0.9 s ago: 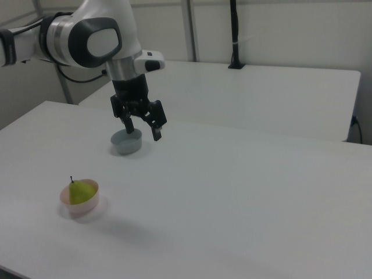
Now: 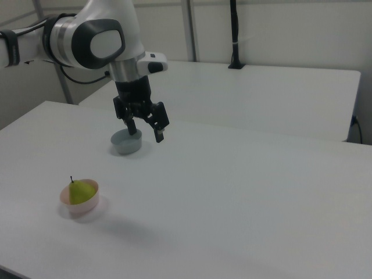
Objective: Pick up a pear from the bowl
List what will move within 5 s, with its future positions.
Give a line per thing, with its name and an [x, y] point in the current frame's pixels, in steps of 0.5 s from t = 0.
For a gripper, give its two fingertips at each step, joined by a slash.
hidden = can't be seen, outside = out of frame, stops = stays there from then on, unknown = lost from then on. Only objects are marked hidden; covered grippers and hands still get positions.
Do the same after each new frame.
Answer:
green pear: [81, 194] [81, 194] [81, 194] [81, 194] [81, 194] [80, 194] [80, 194] [77, 185] [71, 170] [93, 164] [122, 161]
gripper: [160, 141]/[135, 134] [161, 141]/[136, 134] [134, 134]/[109, 130] [91, 127]/[64, 127] [89, 136]/[60, 138] [90, 166]/[62, 169] [92, 189]/[66, 194] [91, 192]/[69, 196] [86, 174]/[64, 178] [78, 150]/[53, 155] [124, 150]/[100, 152]

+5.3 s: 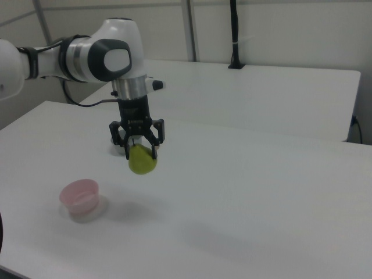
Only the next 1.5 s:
green pear: [142, 159] [150, 177] [156, 192] [156, 194]
gripper: [155, 158]/[131, 159] [165, 182]/[143, 182] [168, 191]/[146, 191] [172, 182]/[145, 182]

